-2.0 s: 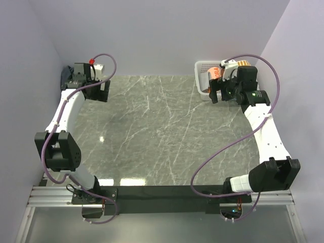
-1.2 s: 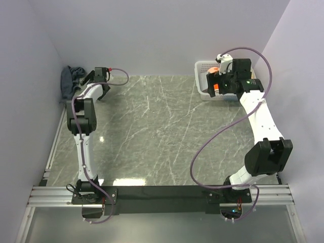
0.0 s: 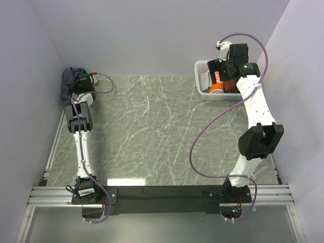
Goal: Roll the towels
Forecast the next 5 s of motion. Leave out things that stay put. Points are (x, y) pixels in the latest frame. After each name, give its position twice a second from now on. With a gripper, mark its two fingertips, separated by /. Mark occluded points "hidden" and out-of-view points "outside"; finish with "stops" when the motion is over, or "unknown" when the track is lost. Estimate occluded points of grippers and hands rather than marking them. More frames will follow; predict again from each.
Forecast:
dark blue towel: (72, 83) (94, 81) (161, 96) (141, 107) (132, 111) (134, 111) (142, 109) (148, 128) stops
robot's left gripper: (69, 86)/(69, 86) (128, 76)/(128, 76) (156, 78)/(156, 78) (116, 96)/(116, 96) (105, 103)/(106, 103) (104, 103)/(104, 103) (106, 103)/(106, 103) (109, 121)/(110, 122) (98, 116)/(105, 117) (92, 118)/(102, 119) (87, 122)/(97, 122)
robot's right gripper: (212, 79)/(229, 74) (207, 90)/(222, 84) (206, 103)/(218, 96) (192, 106)/(202, 99) (167, 105)/(176, 100) (164, 107)/(167, 105) (184, 105)/(184, 105) (192, 121)/(192, 121) (194, 119)/(199, 116) (195, 138)/(200, 132) (196, 137)/(196, 137)

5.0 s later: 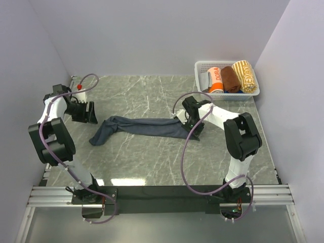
dark blue towel: (146, 128) (147, 127) (150, 127) (155, 126) (156, 120) (154, 119) (153, 139) (155, 149) stops
robot's left gripper: (87, 122)/(97, 123) (96, 123)/(102, 125) (106, 122)/(110, 125) (105, 115)/(105, 115) (88, 103)/(88, 103) (85, 106)/(85, 106) (81, 123)/(81, 123) (92, 119)/(93, 120) (84, 113)/(90, 113) (95, 121)/(104, 121) (93, 120)/(102, 120)
robot's right gripper: (196, 137)/(196, 137) (199, 119)/(199, 119) (200, 121)/(200, 121) (204, 112)/(204, 112) (213, 106)/(213, 106) (222, 110)/(222, 110) (236, 131)/(236, 131) (215, 126)/(221, 123) (219, 123)/(224, 122) (207, 120)/(212, 119) (202, 121)/(211, 117)

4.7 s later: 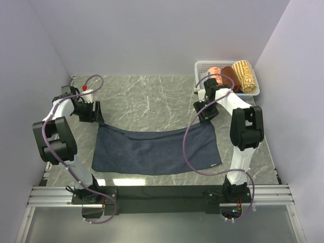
dark blue towel: (156, 150) (156, 150) (156, 150) (157, 149) (160, 146) (160, 146) (160, 142) (159, 132) stops
robot's left gripper: (94, 121)/(104, 121) (94, 122)/(102, 122) (98, 124)/(103, 124) (98, 121)/(98, 121) (96, 116)/(102, 117) (104, 117)/(109, 120) (105, 119)/(105, 119) (103, 108)/(104, 108) (88, 115)/(93, 116) (98, 143)/(99, 143) (101, 148)/(101, 148)
robot's right gripper: (201, 123)/(209, 120) (203, 121)/(212, 117) (205, 123)/(211, 120) (214, 121)/(214, 121) (217, 119)/(217, 119) (217, 119)/(217, 119) (216, 119)/(216, 119) (215, 105)/(218, 105) (218, 115)/(222, 114) (211, 146)/(211, 146) (216, 151)/(216, 151)

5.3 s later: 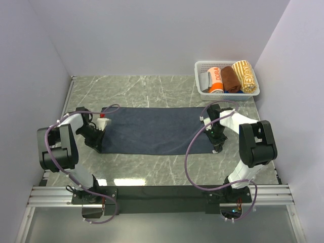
robot's left gripper: (101, 151)/(101, 151) (95, 154)/(95, 154) (92, 157)/(93, 157) (89, 122)/(95, 125) (87, 105)/(95, 108) (95, 109)/(101, 111) (99, 108)/(104, 112) (100, 110)/(103, 112) (101, 110)/(106, 113) (104, 111)/(104, 111) (103, 107)/(103, 107)
robot's right gripper: (217, 150)/(217, 150) (219, 152)/(219, 152) (217, 157)/(220, 155) (209, 122)/(216, 118) (208, 111)/(213, 110) (210, 114)/(212, 113) (211, 112)/(214, 110) (211, 112)/(215, 110) (211, 112)/(215, 111) (213, 112)/(213, 112) (214, 109)/(214, 109)

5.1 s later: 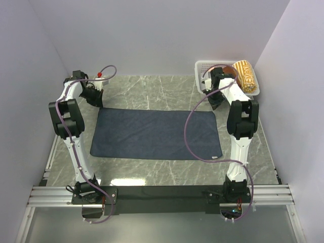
dark blue towel: (156, 134) (156, 134) (156, 134) (156, 134) (156, 134) (156, 134) (156, 135) (155, 139) (156, 143) stops
robot's left gripper: (103, 107)/(103, 107) (103, 107)/(103, 107) (103, 107)/(103, 107) (103, 107)/(103, 107) (103, 107)/(103, 107) (103, 107)/(103, 107) (99, 105)/(99, 105) (91, 114)/(91, 114) (91, 138)/(91, 138) (90, 133)/(90, 133) (86, 143)/(86, 143)
robot's right gripper: (214, 109)/(214, 109) (210, 112)/(215, 110) (211, 112)/(215, 111) (211, 114)/(215, 112) (210, 113)/(214, 111) (211, 112)/(211, 112) (215, 110)/(215, 110) (218, 123)/(218, 123) (219, 140)/(219, 140) (219, 136)/(219, 136) (221, 148)/(221, 148)

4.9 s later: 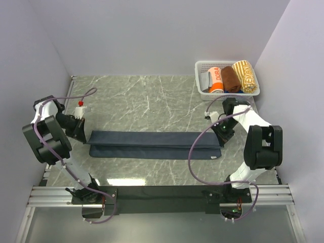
dark blue towel: (155, 145) (155, 145) (155, 145) (155, 145) (154, 146) (154, 146) (156, 143) (163, 130) stops
robot's left gripper: (86, 142)/(86, 142) (90, 144)/(90, 144) (88, 142)/(88, 142) (87, 147)/(87, 147) (87, 153)/(88, 153) (85, 142)/(88, 143) (98, 144)/(100, 144) (109, 128)/(110, 128) (107, 120)/(114, 120) (105, 116)/(114, 117) (104, 113)/(113, 114)
robot's right gripper: (221, 146)/(221, 146) (220, 148)/(220, 148) (222, 146)/(222, 146) (221, 149)/(221, 149) (221, 157)/(225, 153) (217, 142)/(220, 140) (211, 151)/(216, 149) (216, 131)/(224, 129) (223, 126)/(232, 125) (221, 133)/(226, 134) (227, 135)/(227, 135)

